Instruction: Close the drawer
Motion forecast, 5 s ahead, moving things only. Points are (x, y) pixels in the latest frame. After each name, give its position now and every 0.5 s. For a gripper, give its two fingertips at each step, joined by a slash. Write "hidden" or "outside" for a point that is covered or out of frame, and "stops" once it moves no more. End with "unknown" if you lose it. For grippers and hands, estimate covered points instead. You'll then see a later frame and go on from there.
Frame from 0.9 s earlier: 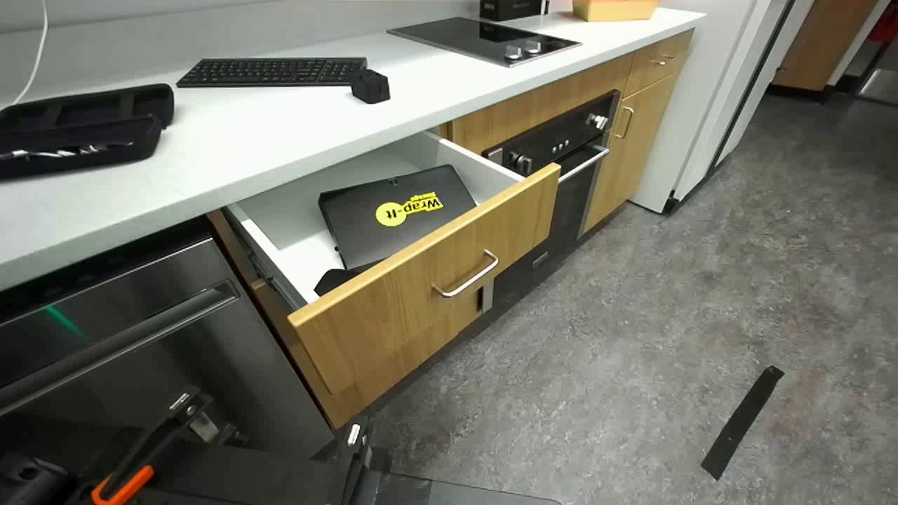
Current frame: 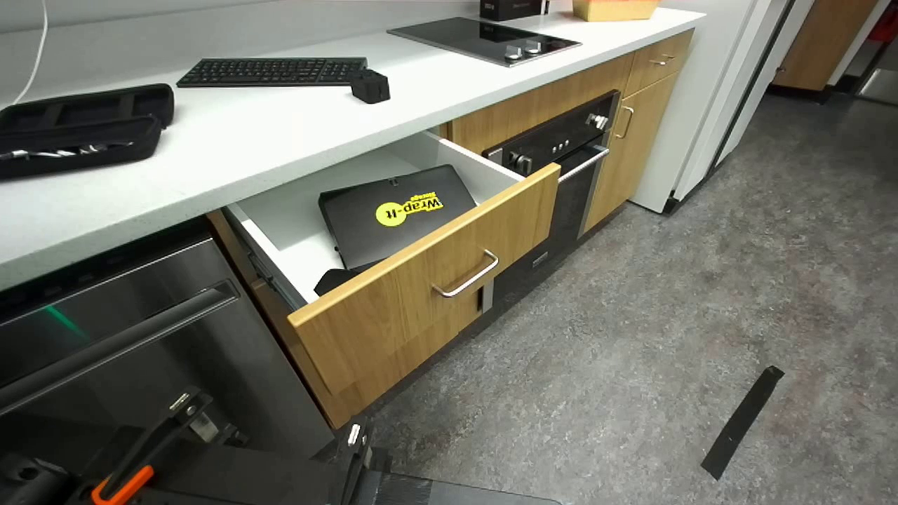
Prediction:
wooden drawer with metal handle: (404, 250) (404, 250) (404, 250) (404, 250) (404, 250) (404, 250) (404, 250) (398, 245) (373, 227) (361, 216) (361, 216)
gripper: outside (437, 118)/(363, 107) (437, 122)/(364, 111) (516, 212)/(449, 190) (591, 269)/(537, 240) (592, 277)/(543, 249) (578, 303)/(534, 274) (551, 300)/(517, 271) (500, 261)/(468, 236) stops

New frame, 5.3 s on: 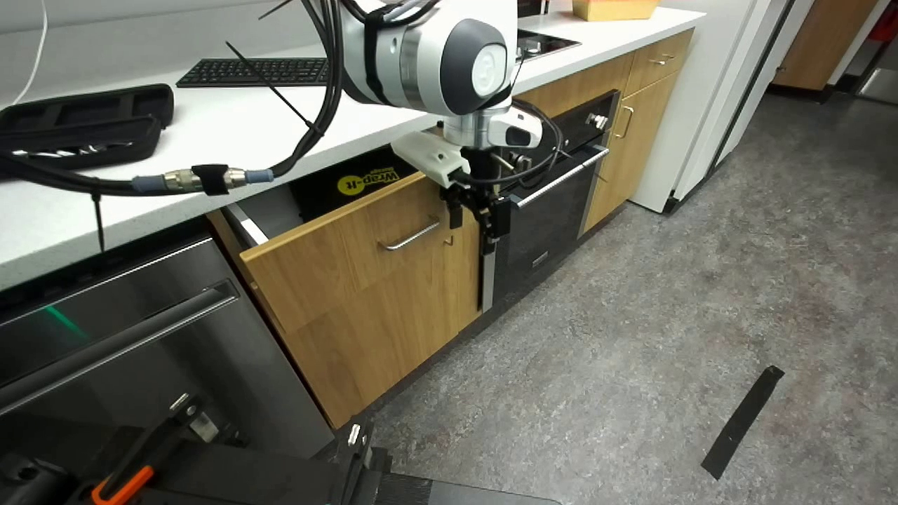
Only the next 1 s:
wooden drawer with metal handle: (361, 216) (347, 207) (328, 194)
gripper: (487, 251)/(456, 227) (474, 244)/(447, 220) (436, 226)/(409, 203)

